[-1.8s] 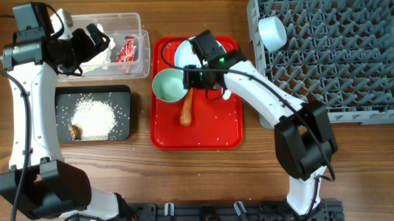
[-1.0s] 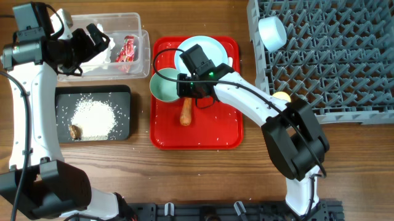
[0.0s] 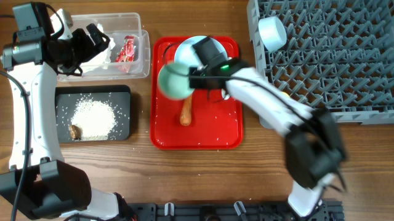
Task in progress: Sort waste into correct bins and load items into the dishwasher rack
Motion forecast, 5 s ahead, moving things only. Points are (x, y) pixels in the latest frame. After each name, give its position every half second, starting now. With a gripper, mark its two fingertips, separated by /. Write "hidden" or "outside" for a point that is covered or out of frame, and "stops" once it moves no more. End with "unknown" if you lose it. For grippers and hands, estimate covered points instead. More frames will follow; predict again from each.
green bowl: (175, 81) (307, 19) (344, 8) (335, 14) (330, 13) (323, 15) (312, 24) (302, 33) stops
robot's right gripper: (198, 76)/(198, 76) outside outside (345, 5)/(346, 5) (338, 10)/(338, 10) (320, 12)/(338, 6) (306, 16)/(333, 7) (289, 7)/(316, 4) outside (204, 47)/(231, 33) (193, 70)/(213, 71)

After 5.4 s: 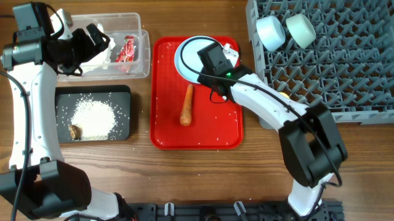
light blue plate: (201, 60) (201, 60) (188, 70) (192, 60) (270, 12) (302, 10) (323, 19) (340, 26) (341, 29) stops
orange carrot: (187, 106) (187, 106) (189, 121) (189, 121) (183, 118) stops
robot's right gripper: (209, 74)/(215, 77) (208, 75)/(220, 82) (212, 81)/(212, 81) (221, 63)/(221, 63) (308, 1)/(309, 1) (384, 11)/(384, 11) (377, 4)/(378, 4) (351, 12)/(382, 2) outside (240, 30)/(272, 27) (215, 75)/(232, 73)

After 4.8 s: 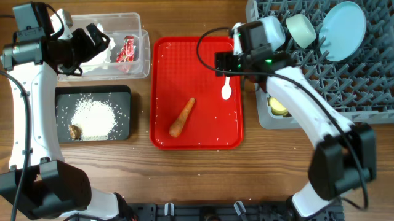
white plastic spoon: (228, 79) (228, 79) (228, 79) (226, 80) (223, 81) hidden hidden hidden hidden (313, 115) (313, 115)
robot's right gripper: (216, 63)/(242, 60) (218, 88)/(233, 87) (219, 92)/(233, 91) (221, 87)/(224, 87) (223, 88)/(223, 88) (258, 57)/(259, 57) (333, 79)/(333, 80) (320, 106)/(320, 107) (322, 86)/(320, 117) (315, 43)/(342, 64) (280, 72)/(311, 74)

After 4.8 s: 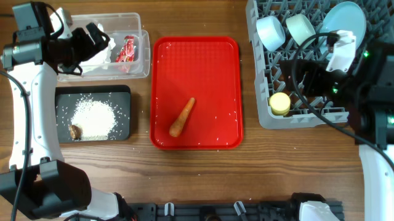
orange carrot: (182, 118) (182, 118) (182, 118) (182, 118) (182, 119) (180, 118) (153, 97) (85, 89) (88, 99) (92, 108) (94, 116)
robot's left gripper: (83, 56)/(108, 38) (84, 50)/(108, 33) (163, 79)/(192, 81) (168, 116)/(193, 123) (175, 121)/(193, 127) (178, 130)/(182, 131) (157, 96)/(161, 96) (78, 99)/(82, 95) (90, 117)/(92, 113) (94, 128)/(102, 108) (68, 96)/(77, 64)
robot's right gripper: (281, 64)/(313, 64) (286, 63)/(319, 65) (296, 61)/(331, 65) (296, 66)/(332, 70) (296, 67)/(332, 71) (296, 67)/(332, 72) (296, 68)/(332, 73) (296, 69)/(331, 73) (296, 70)/(331, 75) (295, 70)/(331, 75) (306, 38)/(346, 40)

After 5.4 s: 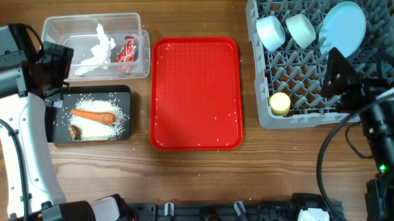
robot's left gripper: (60, 90)/(68, 56) (60, 90)/(68, 56) (60, 91)/(68, 56) (60, 91)/(68, 56) (60, 91)/(68, 56) (61, 92)/(69, 57) (63, 60)/(86, 34) (87, 101)/(115, 90) (100, 117)/(128, 111) (101, 119)/(129, 115) (101, 119)/(129, 115)
robot's right gripper: (332, 50)/(379, 51) (321, 59)/(363, 65) (302, 96)/(337, 99) (291, 109)/(322, 112) (289, 110)/(318, 113) stops

